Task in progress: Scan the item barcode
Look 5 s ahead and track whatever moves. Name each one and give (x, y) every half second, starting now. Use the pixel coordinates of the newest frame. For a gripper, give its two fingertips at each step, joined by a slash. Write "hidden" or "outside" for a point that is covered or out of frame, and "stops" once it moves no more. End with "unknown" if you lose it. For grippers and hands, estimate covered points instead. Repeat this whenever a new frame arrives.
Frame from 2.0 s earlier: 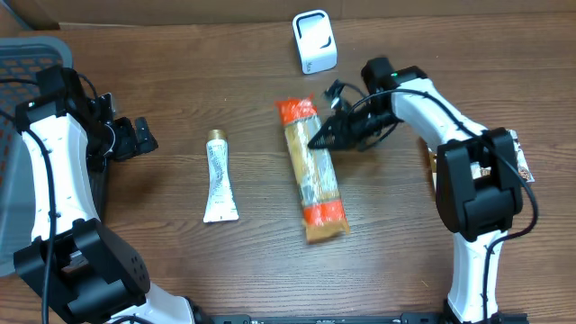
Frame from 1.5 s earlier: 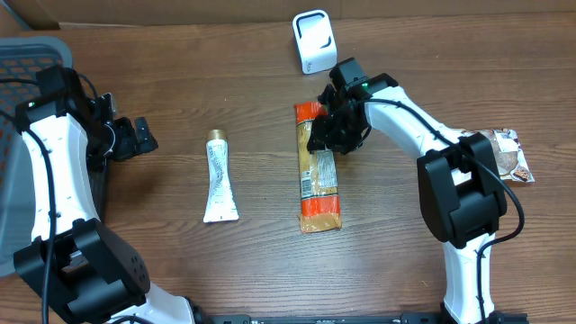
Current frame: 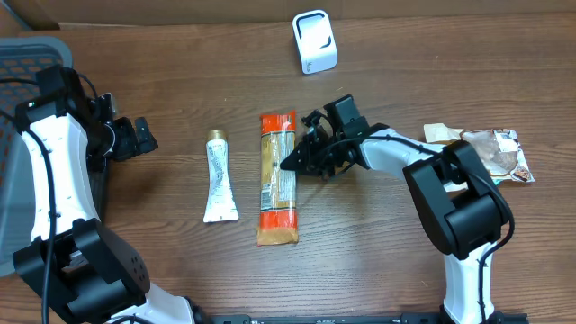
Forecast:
spaghetti pack with orange ends: (278, 178) (301, 134) (315, 104) (316, 120) (311, 55) (315, 7) (310, 12) (294, 21) (289, 29) (308, 30) (432, 50)
robot's right gripper: (284, 165)/(285, 166) (305, 121)/(305, 121) (325, 99)/(325, 99) (316, 101)/(316, 101) (340, 69)/(341, 69) (320, 17)/(321, 16) (312, 20)/(312, 20) (296, 26)/(296, 26) (294, 36)/(294, 35) (303, 39)/(303, 38) (444, 39)/(444, 39)

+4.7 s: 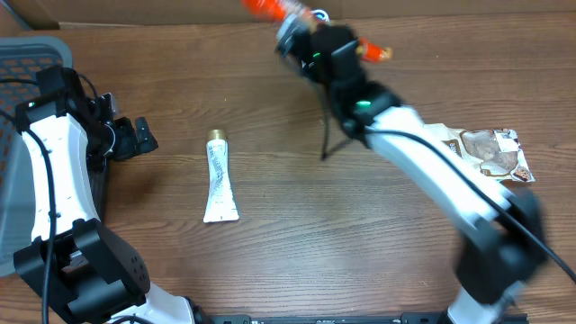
spaghetti pack with orange ends: (320, 29) (444, 66) (474, 106) (457, 129) (453, 135) stops
white tube with gold cap: (219, 176) (219, 176) (219, 176) (219, 176) (219, 176) (219, 176) (219, 176) (219, 177) (219, 179) (261, 173) (291, 173)
brown and cream snack pouch: (478, 157) (478, 157) (478, 157) (487, 169) (491, 174) stops
small teal packet: hidden (478, 184) (478, 184) (490, 197) (494, 201) stops
robot's right gripper: (323, 29)/(324, 29) (478, 67)/(479, 68) (485, 105)/(485, 105) (484, 114)/(493, 132) (426, 91)/(439, 101) (263, 149)/(279, 146) (229, 179)/(247, 174) (223, 190)/(238, 183) (228, 193)/(229, 193) (268, 184)/(268, 184) (319, 192)/(327, 190)

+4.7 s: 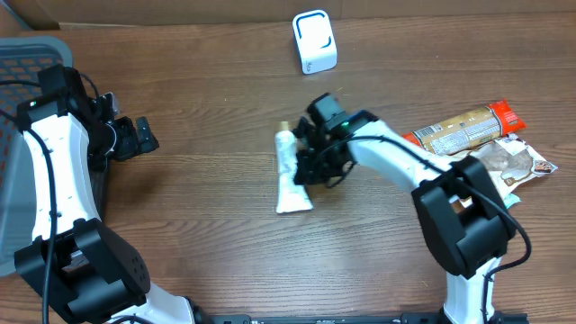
white tube with gold cap: (290, 169) (292, 175) (293, 181) (294, 184) (294, 184) (295, 184) (303, 186) (317, 190) (323, 191) (320, 191) (316, 190)
robot's right gripper: (301, 185)/(301, 185) (314, 192)/(323, 190) (277, 213)/(288, 208) (293, 144)/(306, 138) (294, 139)/(305, 133) (242, 186)/(256, 178) (256, 206)/(269, 200) (289, 207)/(302, 202) (314, 176)/(330, 170) (330, 176)/(353, 173) (305, 192)/(326, 194)

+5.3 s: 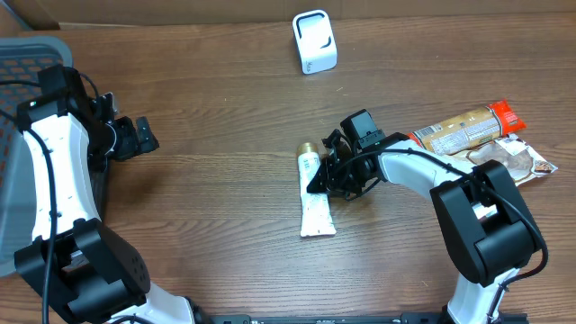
white tube with gold cap: (314, 190) (306, 162) (299, 129) (332, 64) hidden (356, 18) (352, 20) (347, 23) (343, 25) (351, 39) (466, 88)
robot's right gripper: (310, 191)/(314, 192) (309, 183)/(312, 184) (292, 125)/(294, 124) (323, 83)/(325, 82) (353, 25)/(356, 24) (359, 9)/(361, 7) (344, 13)/(345, 12) (343, 26)/(344, 25) (344, 28)/(345, 27) (353, 41)/(354, 39) (465, 82)/(468, 83)

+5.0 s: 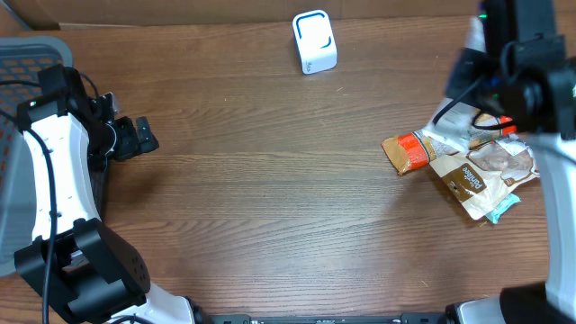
white tube with gold cap: (466, 88) (464, 153) (428, 182) stops
robot's left gripper: (113, 163)/(155, 146) (113, 163)/(155, 146) (113, 163)/(155, 146) (113, 163)/(155, 146) (113, 163)/(155, 146) (113, 163)/(155, 146) (113, 163)/(155, 146) (113, 163)/(155, 146) (113, 163)/(155, 146) (113, 163)/(155, 146) (143, 136)/(193, 131)
robot's right gripper: (465, 82)/(468, 83) (472, 148)/(476, 152) (449, 132)/(485, 160) (472, 157)/(526, 181) (493, 179)/(551, 202) (486, 148)/(540, 170) (455, 162)/(499, 173) (432, 180)/(477, 182) stops

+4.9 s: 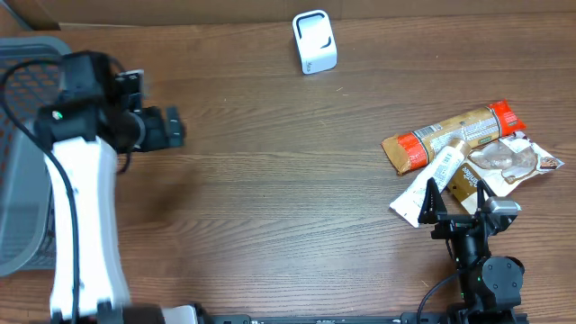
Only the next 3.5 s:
robot's left gripper: (134, 139)/(181, 131) (148, 148)/(199, 147) (174, 166)/(224, 177) (185, 184)/(232, 197) stops

